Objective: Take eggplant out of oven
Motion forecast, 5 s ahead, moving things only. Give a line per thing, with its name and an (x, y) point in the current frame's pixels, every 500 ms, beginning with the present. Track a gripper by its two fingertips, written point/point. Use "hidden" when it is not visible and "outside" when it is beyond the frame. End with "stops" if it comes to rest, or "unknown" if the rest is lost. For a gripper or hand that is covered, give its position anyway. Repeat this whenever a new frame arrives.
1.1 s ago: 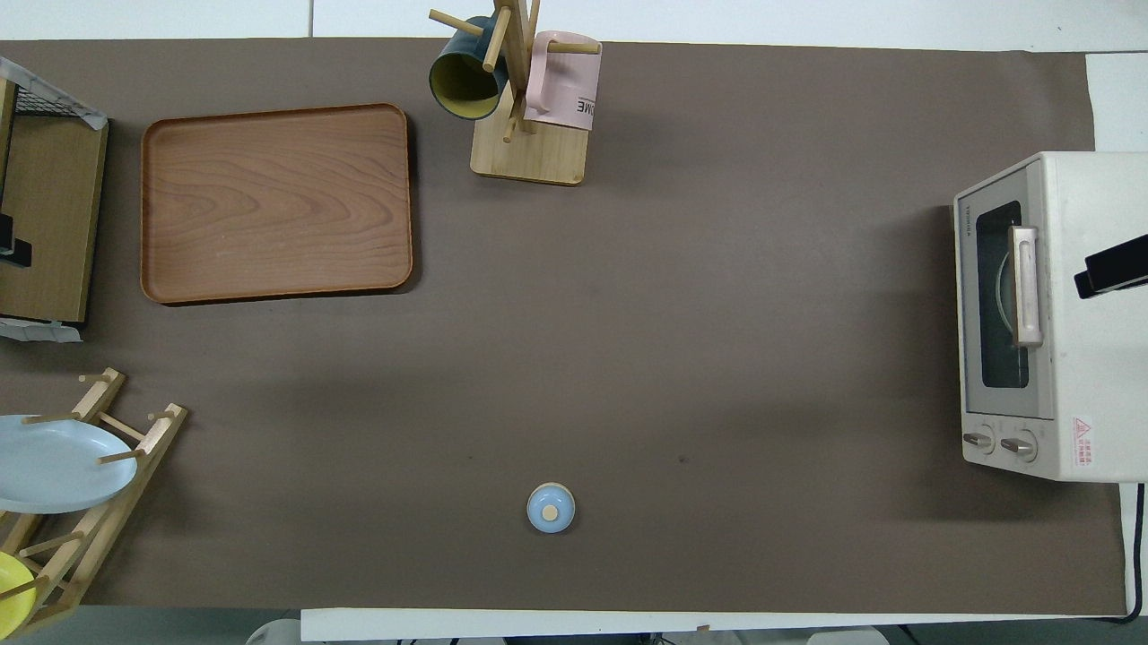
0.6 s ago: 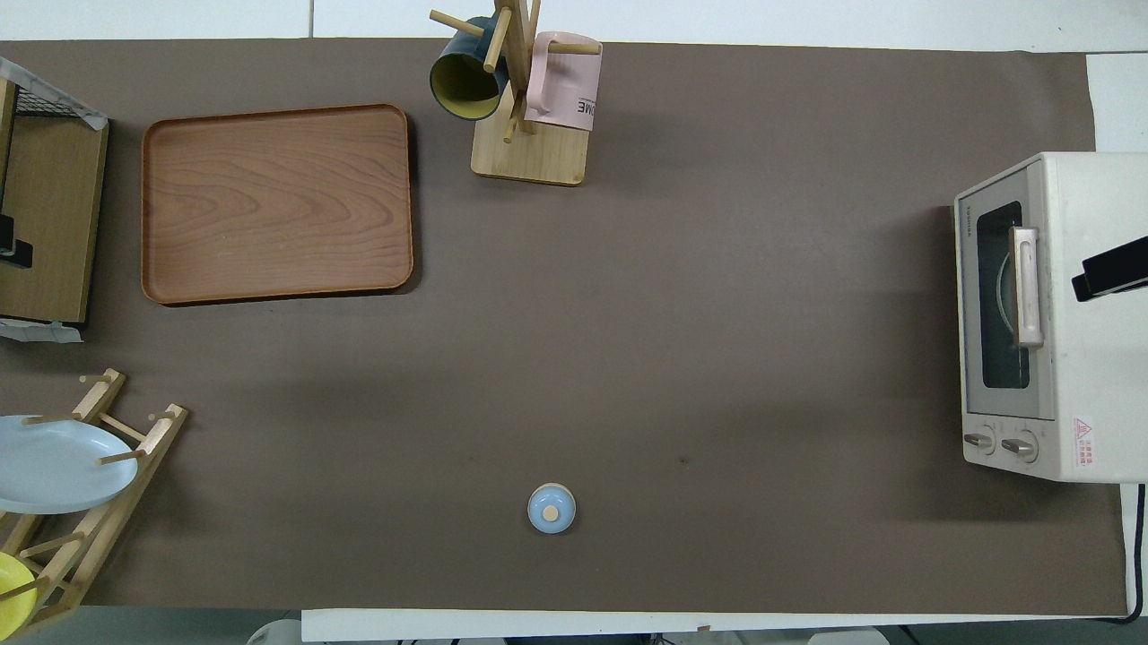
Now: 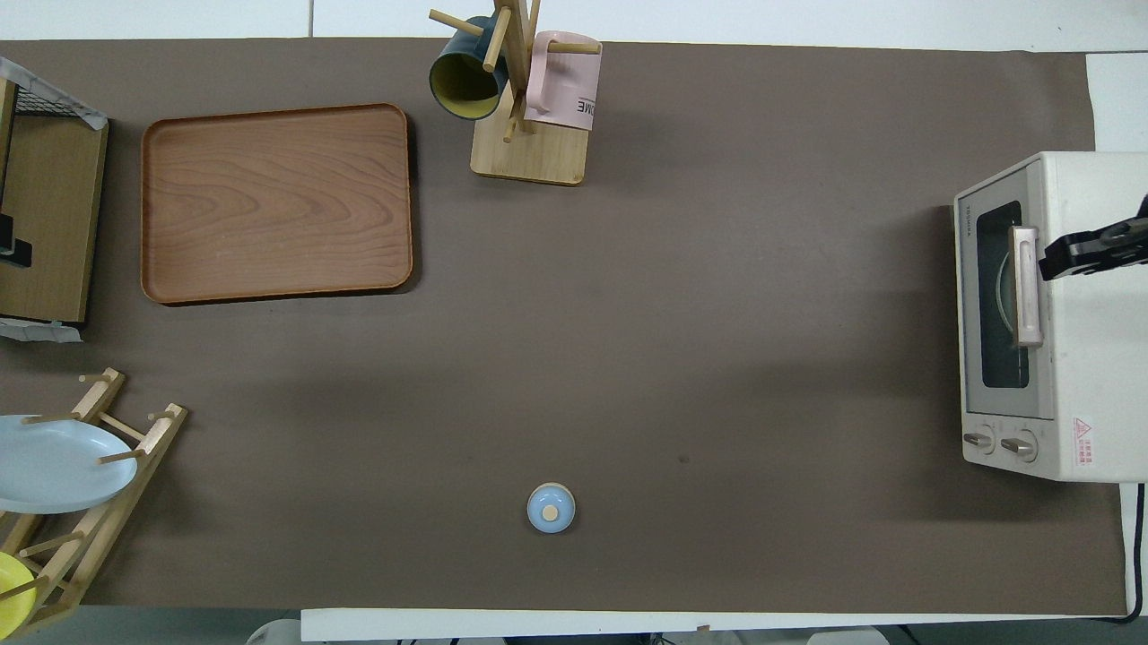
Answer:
toaster oven door: (1003, 292) (998, 292) (954, 297) (904, 305) stops
pale green plate: hidden hidden hidden (992, 301) (992, 301) hidden hidden hidden (574, 314) (565, 315) (563, 315)
left gripper: (31, 245)/(31, 265) (31, 245)/(31, 265) (31, 245)/(31, 265) (31, 245)/(31, 265) (31, 245)/(31, 265) (31, 245)/(31, 265) (31, 245)/(31, 265) (31, 245)/(31, 265) (31, 245)/(31, 265) (35, 252)/(35, 271) (295, 280)/(298, 308)
right gripper: (1040, 260)/(1044, 278) (1002, 252)/(1011, 271) (928, 259)/(937, 275) (868, 260)/(875, 279) (892, 256)/(897, 277) (899, 274)/(906, 292) (931, 287)/(938, 301) (839, 287)/(850, 301) (553, 296)/(563, 307) (505, 261)/(520, 274) (739, 215)/(749, 235)

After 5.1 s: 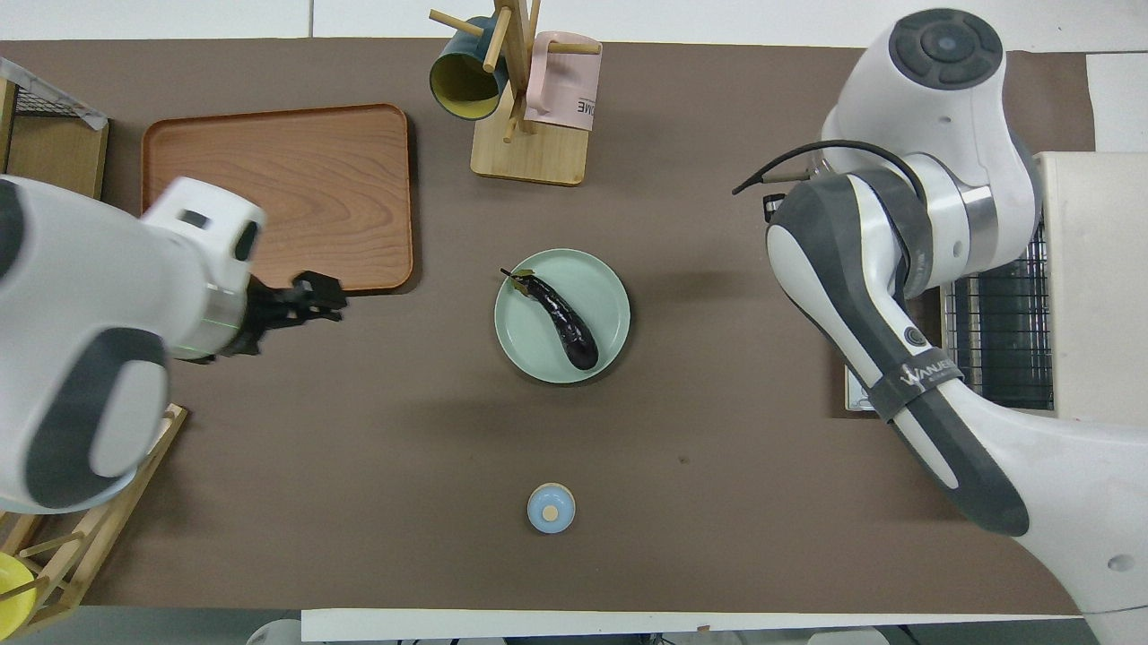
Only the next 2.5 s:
toaster oven door: (904, 305) (904, 305) (906, 301) (952, 294) (1003, 292) (1003, 292)
dark purple eggplant: (560, 321) (560, 321) (560, 321) (461, 285) (276, 213) (267, 210)
left gripper: (339, 285)/(343, 314) (553, 322)/(585, 306) (554, 326)/(583, 310) (453, 291)/(486, 280) (267, 216)/(301, 215) (251, 202)/(291, 202)
right gripper: (778, 208)/(787, 229) (816, 274)/(827, 290) (839, 292)/(852, 305) (923, 266)/(933, 282) (1034, 272)/(1041, 290) (1082, 288)/(1089, 312)

